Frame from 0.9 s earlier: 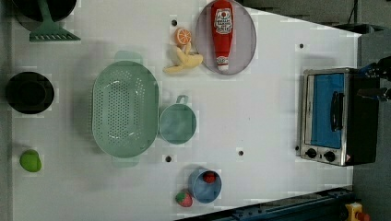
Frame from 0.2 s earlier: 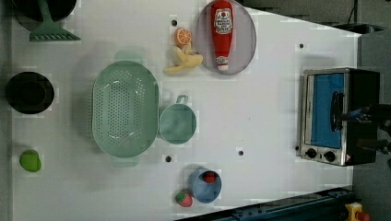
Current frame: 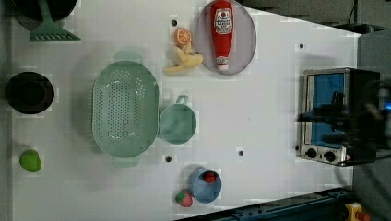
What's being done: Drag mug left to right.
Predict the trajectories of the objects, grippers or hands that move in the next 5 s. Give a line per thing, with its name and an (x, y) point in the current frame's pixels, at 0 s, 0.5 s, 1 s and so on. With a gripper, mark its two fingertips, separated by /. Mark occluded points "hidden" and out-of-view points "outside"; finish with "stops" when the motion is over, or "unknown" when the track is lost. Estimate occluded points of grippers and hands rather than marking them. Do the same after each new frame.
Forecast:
green mug: (177, 122) (177, 122) (177, 120) (177, 118) (183, 119) (187, 113) (192, 96) (194, 92) stops
black robot gripper: (298, 118)/(323, 139) (221, 136)/(229, 145) (187, 140)/(187, 143) (184, 133)/(184, 137) (183, 136)/(183, 139) (195, 128)/(195, 131) (205, 122)/(205, 125) (215, 120)/(215, 123) (225, 117)/(225, 120) (236, 115)/(236, 118) (248, 115)/(248, 118)

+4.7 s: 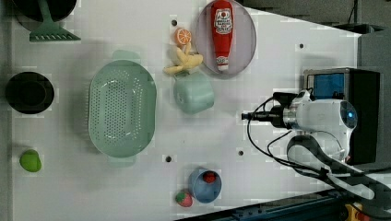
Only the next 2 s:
black robot gripper: (241, 115)/(241, 118) (252, 115)/(252, 118) (264, 113)/(264, 116) (278, 106)/(278, 109) (288, 101)/(288, 104)

